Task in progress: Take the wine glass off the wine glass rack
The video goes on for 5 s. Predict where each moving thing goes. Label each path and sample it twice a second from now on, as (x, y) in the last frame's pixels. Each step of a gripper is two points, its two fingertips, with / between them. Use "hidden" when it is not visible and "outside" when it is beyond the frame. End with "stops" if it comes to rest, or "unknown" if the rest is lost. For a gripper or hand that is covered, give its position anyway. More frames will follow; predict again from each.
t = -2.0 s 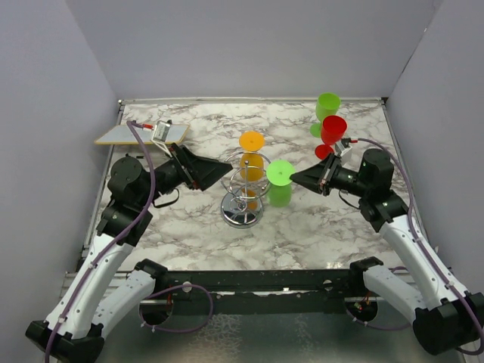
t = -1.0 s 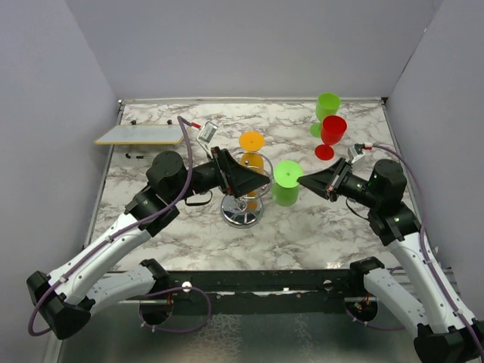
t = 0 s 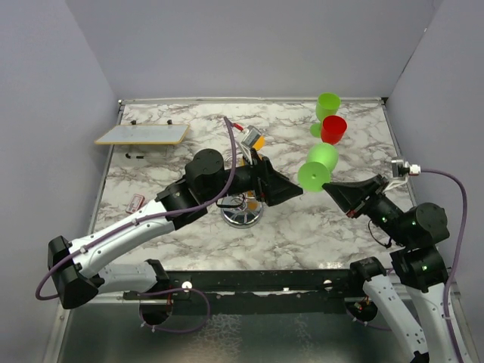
green wine glass: (318, 166) (314, 163) (305, 163) (299, 168) (293, 179) (283, 201) (282, 224) (284, 234) (286, 240) (288, 246) (302, 237)
robot's left gripper: (290, 179)/(302, 189) (303, 185)/(308, 191) (303, 186)/(303, 187) (289, 207)/(289, 207) (276, 221)/(276, 222) (262, 236)/(262, 237) (255, 255)/(255, 256) (255, 263)/(255, 263) (257, 267)/(257, 268) (256, 269)/(256, 270) (259, 244)/(247, 277)
robot's right gripper: (325, 182)/(326, 181) (322, 188)/(323, 187) (320, 189)/(321, 188) (333, 183)/(344, 165) (325, 159)/(339, 150) (316, 172)/(324, 156) (310, 211)/(310, 201) (303, 216)/(301, 212) (299, 226)/(298, 226) (303, 237)/(302, 236) (306, 232)/(306, 231)

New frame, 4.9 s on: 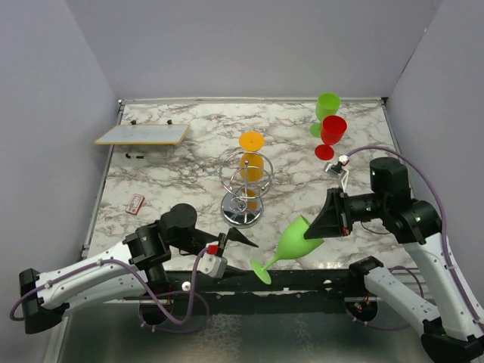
green wine glass: (292, 246) (342, 202) (340, 173) (338, 162) stops
robot's left gripper: (259, 248)/(249, 275) (254, 232)/(248, 269) (247, 216)/(250, 252) (241, 210)/(249, 245) (239, 207)/(248, 242) (240, 206)/(249, 240) (232, 202)/(246, 230) (222, 189)/(241, 212) (218, 185)/(239, 205) (239, 127)/(271, 146) (220, 106)/(244, 105)
robot's right gripper: (305, 234)/(305, 234) (343, 195)/(344, 196) (331, 160)/(333, 160) (330, 153)/(331, 153) (329, 150)/(330, 150) (327, 141)/(335, 142) (327, 152)/(340, 153) (291, 146)/(300, 150) (273, 137)/(280, 143) (292, 134)/(301, 137) (311, 141)/(324, 142)

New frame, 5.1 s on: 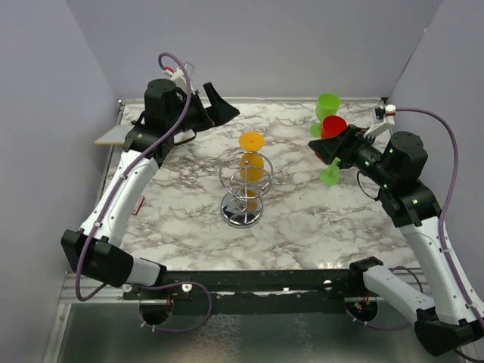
orange wine glass: (252, 157) (252, 157) (252, 157) (250, 154) (248, 150) (249, 147) (255, 135) (255, 106) (247, 90) (227, 118) (238, 159)
robot's left gripper: (219, 116)/(238, 111) (228, 132)/(240, 127) (238, 140)/(245, 137) (241, 142)/(247, 140) (244, 139)/(246, 139) (249, 135)/(249, 135) (254, 128)/(254, 128) (253, 99)/(253, 99) (239, 104)/(239, 104) (219, 167)/(219, 167) (224, 206)/(224, 207)
robot's right gripper: (311, 142)/(324, 143) (310, 145)/(324, 145) (310, 145)/(324, 146) (311, 145)/(326, 145) (311, 146)/(326, 147) (313, 147)/(328, 147) (315, 147)/(331, 147) (321, 147)/(338, 146) (323, 145)/(339, 144) (311, 146)/(321, 143) (296, 154)/(295, 144)

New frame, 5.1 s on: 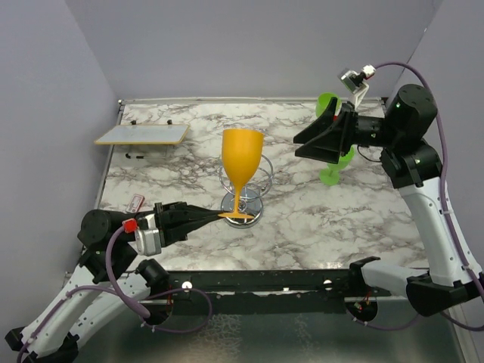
orange wine glass: (241, 167) (241, 197) (248, 211) (261, 224) (288, 220) (347, 184) (380, 191) (343, 196) (344, 189) stops
robot's left gripper: (225, 212)/(225, 213) (217, 241)/(217, 241) (218, 250)/(218, 250) (222, 252)/(222, 252) (226, 221)/(221, 262) (215, 199)/(221, 242) (214, 194)/(222, 235) (214, 194)/(223, 235) (214, 195)/(223, 235) (214, 191)/(224, 230) (220, 172)/(237, 199)
robot's right gripper: (296, 151)/(294, 139) (284, 169)/(274, 156) (261, 195)/(253, 189) (281, 217)/(277, 216) (297, 230)/(296, 229) (370, 178)/(371, 177) (368, 189)/(369, 189) (330, 197)/(331, 197) (332, 187)/(333, 187) (331, 186)/(334, 186) (327, 177)/(342, 177)

